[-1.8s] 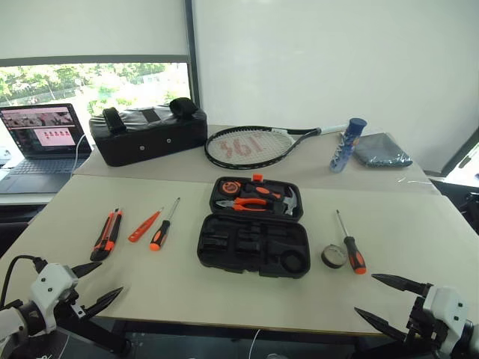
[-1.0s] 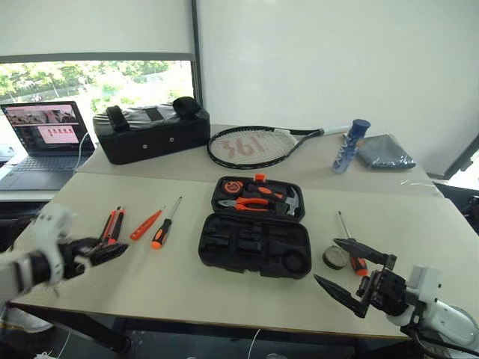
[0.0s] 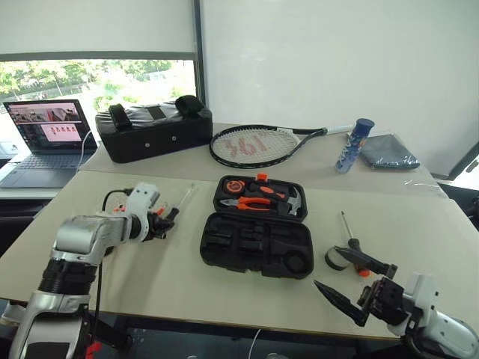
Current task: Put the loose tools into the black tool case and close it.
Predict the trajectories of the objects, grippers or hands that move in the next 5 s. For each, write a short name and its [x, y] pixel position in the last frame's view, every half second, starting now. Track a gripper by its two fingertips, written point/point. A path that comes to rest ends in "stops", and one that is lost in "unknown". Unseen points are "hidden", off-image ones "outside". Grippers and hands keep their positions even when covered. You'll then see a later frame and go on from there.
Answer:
black and orange screwdriver: [171, 216] [236, 209] [245, 217] [247, 221] stops
left gripper: [162, 221]/[174, 224] [220, 207]/[220, 218] [230, 214]/[229, 223] [233, 216]/[230, 226] [245, 214]/[240, 220] [248, 216]/[245, 221] [246, 219]/[243, 224] [242, 206]/[240, 215] [208, 190]/[209, 205] [168, 201]/[179, 215] [129, 212]/[148, 224]
right gripper: [334, 248]/[314, 280] [355, 253]/[332, 283] [354, 257]/[329, 287] [354, 261]/[327, 290] [354, 263]/[327, 291] [350, 262]/[324, 290] [351, 260]/[324, 289] [350, 254]/[324, 283] [346, 248]/[321, 279] [334, 246]/[313, 279] [322, 244]/[305, 279]

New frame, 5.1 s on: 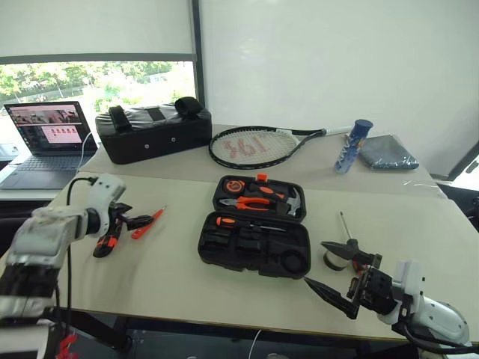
black and orange screwdriver: [355, 250] [356, 249] [352, 248] [355, 249] [361, 251] [364, 227] [329, 205] [296, 222] [278, 232] [280, 233] [274, 237]
left gripper: [132, 207]/[154, 219] [150, 212]/[167, 227] [172, 224]/[181, 252] [189, 232]/[192, 267] [192, 232]/[196, 267] [191, 232]/[197, 268] [189, 233]/[197, 267] [185, 239]/[195, 272] stops
right gripper: [320, 242]/[304, 277] [331, 250]/[311, 280] [387, 258]/[357, 275] [403, 251]/[371, 256] [373, 244]/[356, 247] [368, 223]/[357, 231] [333, 200]/[325, 210] [301, 217]/[296, 226] [283, 227]/[278, 236] [283, 227]/[278, 237] [270, 218]/[271, 232]

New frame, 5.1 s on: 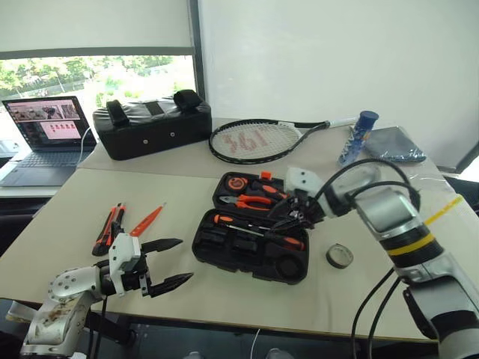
orange voltage tester pen: [147, 221] [144, 222] [141, 224] [143, 224] [145, 224] [141, 224] [147, 217] [199, 210] [227, 228] [234, 235] [233, 235]
left gripper: [183, 241]/[194, 273] [185, 236]/[195, 268] [187, 236]/[198, 268] [111, 261]/[134, 280] [55, 277]/[85, 286] [126, 212]/[149, 223] [141, 217]/[150, 220] [193, 207]/[195, 215] [222, 222]/[219, 232] [228, 228]/[225, 238] [227, 229]/[224, 239]
right gripper: [267, 216]/[269, 231] [263, 230]/[265, 234] [257, 233]/[260, 237] [293, 236]/[288, 256] [323, 242]/[311, 274] [320, 232]/[305, 267] [319, 234]/[303, 269] [323, 242]/[309, 279] [323, 247]/[307, 284] [321, 249]/[304, 286] [319, 246]/[301, 283]

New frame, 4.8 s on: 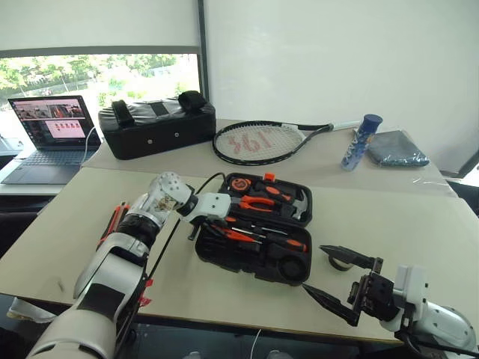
orange and black utility knife: [114, 229] [111, 230] [112, 230] [112, 230] hidden hidden [112, 230] [112, 230] [110, 230] [157, 208] [219, 230]
left gripper: [228, 229]/[225, 239] [225, 230]/[222, 239] [228, 230]/[225, 236] [231, 230]/[227, 234] [203, 225]/[204, 235] [175, 219]/[182, 237] [68, 243]/[98, 250] [80, 240]/[106, 238] [108, 229]/[123, 226] [157, 203]/[164, 211] [214, 227]/[213, 238]
right gripper: [319, 247]/[302, 283] [318, 245]/[301, 282] [317, 244]/[300, 280] [316, 243]/[300, 279] [317, 241]/[300, 277] [317, 240]/[301, 275] [309, 234]/[294, 270] [309, 235]/[296, 272] [323, 241]/[308, 278] [338, 248]/[322, 286] [343, 256]/[326, 294]

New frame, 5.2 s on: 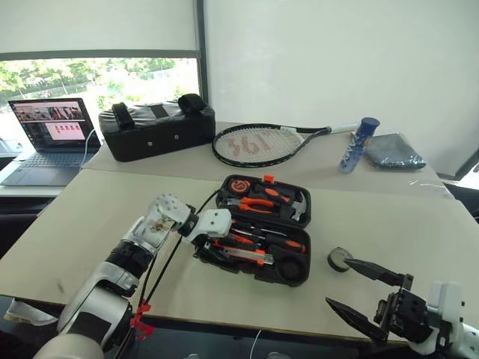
left gripper: [231, 254]/[227, 263] [240, 241]/[235, 248] [251, 224]/[245, 228] [243, 244]/[238, 248] [238, 246]/[235, 251] [243, 247]/[240, 251] [244, 248]/[241, 254] [226, 251]/[225, 264] [175, 234]/[178, 264] [191, 239]/[193, 273] [192, 238]/[195, 272]
right gripper: [343, 260]/[325, 298] [342, 260]/[323, 297] [341, 259]/[321, 295] [337, 260]/[319, 296] [337, 258]/[317, 293] [337, 257]/[316, 291] [349, 264]/[328, 296] [381, 282]/[355, 311] [407, 290]/[378, 316] [350, 254]/[338, 282] [342, 260]/[334, 271]

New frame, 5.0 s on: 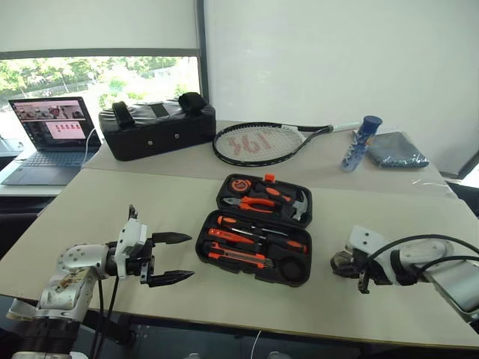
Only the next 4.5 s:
black and orange screwdriver: [244, 224] [244, 224] [244, 224] [243, 224] [242, 224] [242, 227] [242, 228] [244, 229] [248, 242] [251, 253]
black and orange screwdriver: [276, 241] [276, 241] [276, 241] [275, 240] [273, 239] [275, 240] [272, 242] [275, 244] [282, 257] [287, 268]
orange voltage tester pen: [233, 236] [233, 236] [233, 236] [232, 236] [231, 236] [231, 237] [230, 241] [232, 241] [235, 256] [238, 268]
orange and black utility knife: [237, 255] [237, 255] [237, 255] [237, 255] [235, 255] [236, 254] [235, 259] [237, 260] [242, 278] [245, 292]
roll of black tape: [344, 263] [296, 259] [292, 261] [292, 264] [290, 267] [295, 264] [290, 270] [293, 272] [302, 289] [309, 302]
black tool case: [257, 230] [257, 230] [257, 230] [256, 230] [254, 230] [256, 231] [254, 233] [257, 234] [262, 247] [266, 258]
left gripper: [192, 238]/[195, 272] [201, 242]/[202, 277] [196, 235]/[198, 261] [191, 226]/[193, 239] [201, 227]/[201, 232] [210, 258]/[210, 263] [185, 257]/[186, 261] [204, 221]/[204, 225] [206, 236]/[206, 241] [206, 250]/[206, 254]
right gripper: [342, 260]/[334, 271] [293, 262]/[284, 273] [301, 259]/[295, 267] [314, 255]/[311, 260] [314, 248]/[312, 251] [308, 261]/[308, 266] [323, 266]/[322, 269] [311, 236]/[310, 239] [314, 248]/[314, 251] [321, 259]/[320, 263]

